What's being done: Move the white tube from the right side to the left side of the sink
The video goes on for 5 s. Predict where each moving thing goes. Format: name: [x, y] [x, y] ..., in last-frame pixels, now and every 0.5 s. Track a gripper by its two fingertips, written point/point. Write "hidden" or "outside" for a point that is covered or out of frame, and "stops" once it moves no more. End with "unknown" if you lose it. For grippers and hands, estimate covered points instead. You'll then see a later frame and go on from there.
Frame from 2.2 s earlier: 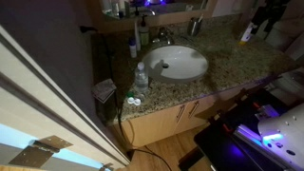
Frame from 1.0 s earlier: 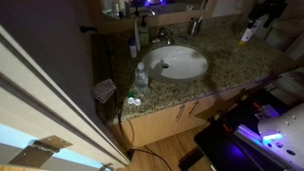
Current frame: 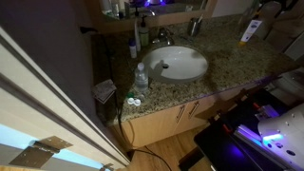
white tube with yellow cap: [250, 32] [250, 32] [250, 32] [250, 32] [250, 32] [250, 32] [249, 28] [255, 11] [252, 3] [243, 1] [233, 5]
black robot gripper: [260, 8]/[276, 17] [259, 9]/[275, 19] [257, 12]/[272, 21] [254, 15]/[269, 25] [253, 19]/[264, 26] [252, 22]/[259, 26] [253, 19]/[256, 22] outside outside outside outside

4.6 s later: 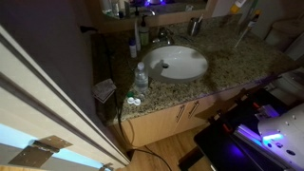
white tube with yellow cap: [241, 0] [231, 6] [220, 12] [209, 14] [194, 18] [175, 16] [155, 17] [143, 27] [131, 37] [127, 50] [123, 66]
black robot gripper: outside outside [227, 0]/[229, 0] [214, 1]/[214, 3] [198, 4]/[197, 7] [177, 4]/[176, 8] [156, 7]/[155, 10] [144, 17]/[142, 20] [132, 27]/[130, 30] [127, 41]/[125, 44] [122, 59]/[121, 62]

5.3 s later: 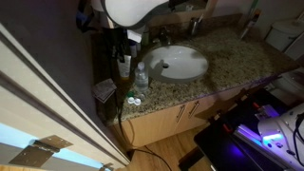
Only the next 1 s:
black robot gripper: [123, 60]/[122, 63] [122, 60]/[121, 63] [115, 55]/[116, 60]

